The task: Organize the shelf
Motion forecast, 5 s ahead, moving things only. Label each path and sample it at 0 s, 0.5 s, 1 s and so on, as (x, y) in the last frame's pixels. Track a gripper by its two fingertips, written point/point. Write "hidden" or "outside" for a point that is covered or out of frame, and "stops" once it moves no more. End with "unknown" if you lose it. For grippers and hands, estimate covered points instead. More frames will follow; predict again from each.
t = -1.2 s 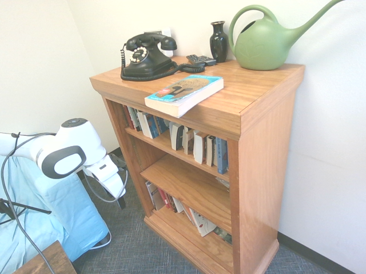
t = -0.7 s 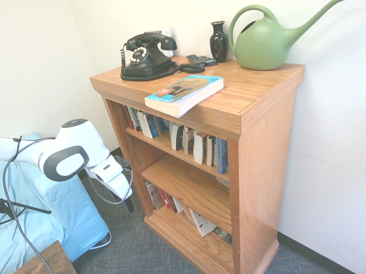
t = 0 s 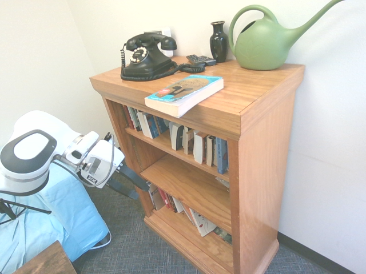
turquoise and gold paperback book: (185, 94) (185, 94) (185, 94) (185, 94) (185, 94) (185, 94) (185, 94) (185, 93) (182, 93) (166, 101) (132, 128)
gripper: (145, 187)/(136, 195) (140, 156)/(137, 174) (147, 119)/(147, 142) (145, 99)/(147, 124) (167, 88)/(167, 112) (178, 89)/(177, 113) (178, 91)/(177, 110) (178, 93)/(177, 102) (176, 95)/(176, 99) (158, 101)/(158, 105) (113, 127)/(113, 129)

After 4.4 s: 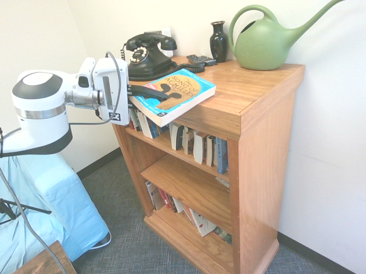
turquoise and gold paperback book: (173, 96) (139, 122) (105, 149) (110, 151) (116, 152) (127, 146) (138, 139) (145, 135) (146, 132) (147, 131) (149, 129)
gripper: (163, 99)/(162, 103) (123, 120)/(123, 123) (98, 156)/(98, 157) (103, 156)/(102, 157) (110, 156)/(108, 156) (128, 150)/(126, 151) (138, 142)/(136, 142) (140, 138)/(138, 138) (141, 132)/(139, 133) stops

